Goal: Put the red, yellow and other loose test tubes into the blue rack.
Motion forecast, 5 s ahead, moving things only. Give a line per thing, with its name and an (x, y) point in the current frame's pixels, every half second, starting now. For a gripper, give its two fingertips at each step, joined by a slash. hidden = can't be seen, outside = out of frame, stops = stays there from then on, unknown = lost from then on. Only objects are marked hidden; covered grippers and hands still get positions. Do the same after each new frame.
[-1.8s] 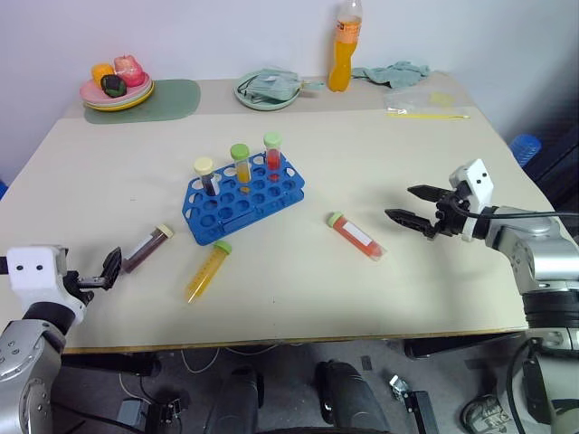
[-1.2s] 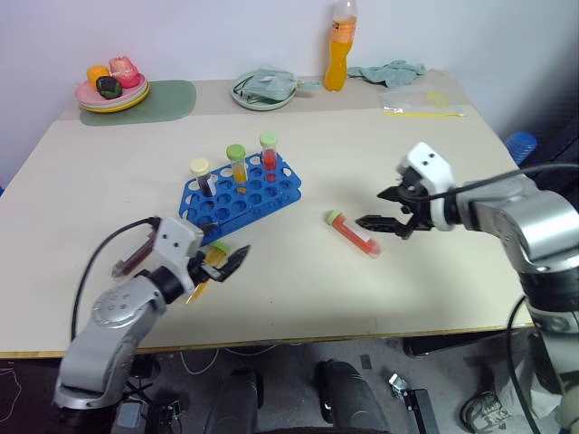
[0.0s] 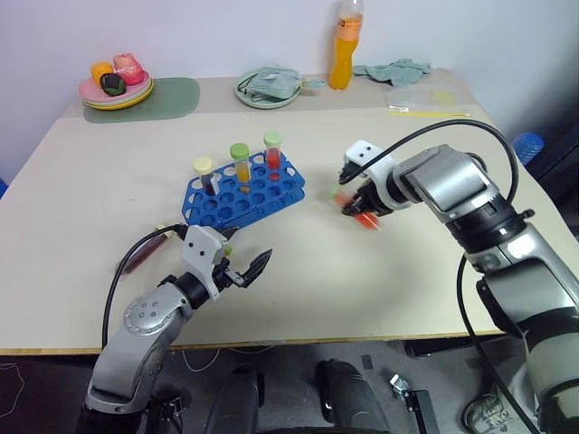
red test tube with green cap: (356, 209) (310, 181) (292, 165) (281, 157) (281, 165) (281, 173) (280, 175) (284, 175) (287, 175) stops
yellow test tube with green cap: (208, 271) (206, 272) (203, 273) (201, 274) (201, 274) (200, 274) (200, 275) (202, 274) (206, 272) (211, 230) (232, 189)
left gripper: (239, 227)/(272, 249) (225, 223)/(260, 242) (213, 217)/(250, 234) (207, 214)/(245, 230) (210, 214)/(247, 230) (199, 212)/(235, 230) (179, 229)/(214, 248) (188, 247)/(220, 264) (199, 259)/(221, 270) (203, 223)/(220, 230) (223, 184)/(241, 189)
right gripper: (342, 212)/(358, 196) (299, 183)/(316, 172) (282, 164)/(300, 158) (270, 154)/(289, 150) (262, 156)/(288, 149) (266, 170)/(297, 149) (286, 212)/(305, 176) (283, 249)/(294, 208) (280, 268)/(288, 225) (282, 267)/(292, 225) (282, 262)/(297, 225)

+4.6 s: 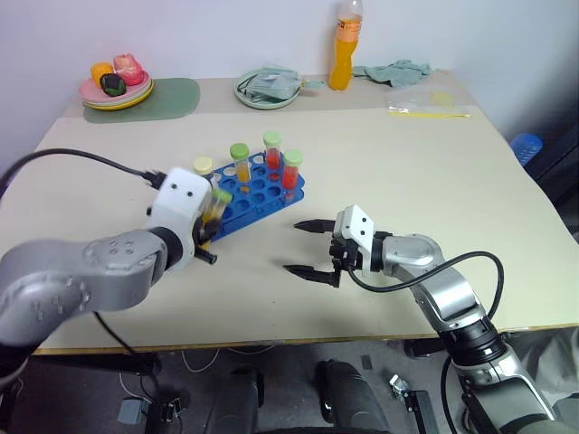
yellow test tube with green cap: (213, 220) (237, 181) (251, 169) (254, 171) (257, 172) (259, 179) (257, 190) (255, 189) (250, 189) (250, 189) (255, 189)
dark brown test tube with cream cap: hidden (145, 250) (145, 250) (145, 250) (145, 250) (145, 250) (143, 250) (142, 250) (137, 253) (145, 243) (222, 199)
left gripper: (204, 213)/(220, 221) (227, 177)/(246, 181) (241, 164)/(261, 167) (246, 165)/(266, 167) (250, 165)/(268, 167) (251, 171)/(269, 174) (208, 164)/(252, 175) (129, 172)/(176, 189) (128, 225)/(164, 242) (143, 228)/(164, 238) (213, 183)/(236, 191)
right gripper: (282, 266)/(293, 225) (282, 261)/(298, 225) (282, 258)/(301, 226) (282, 258)/(301, 225) (280, 257)/(299, 224) (279, 255)/(299, 223) (280, 255)/(299, 223) (280, 255)/(299, 223) (277, 255)/(297, 224) stops

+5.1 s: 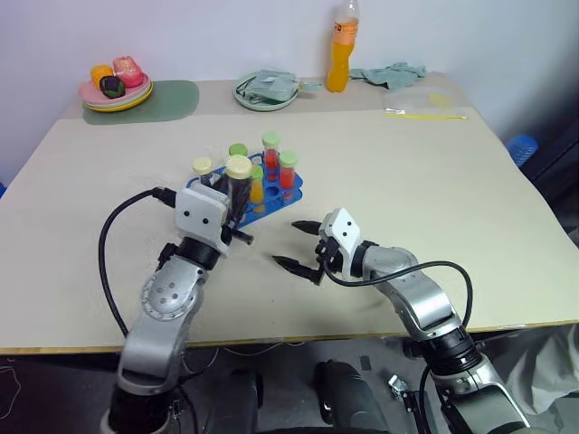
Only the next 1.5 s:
dark brown test tube with cream cap: (237, 190) (213, 189) (221, 193) (221, 202)
left gripper: (227, 175)/(251, 182) (200, 177)/(223, 179) (206, 180)/(232, 183) (150, 194)/(189, 201)
right gripper: (271, 256)/(290, 223) (274, 256)/(294, 224) (275, 255)/(295, 223) (321, 237)/(341, 205)

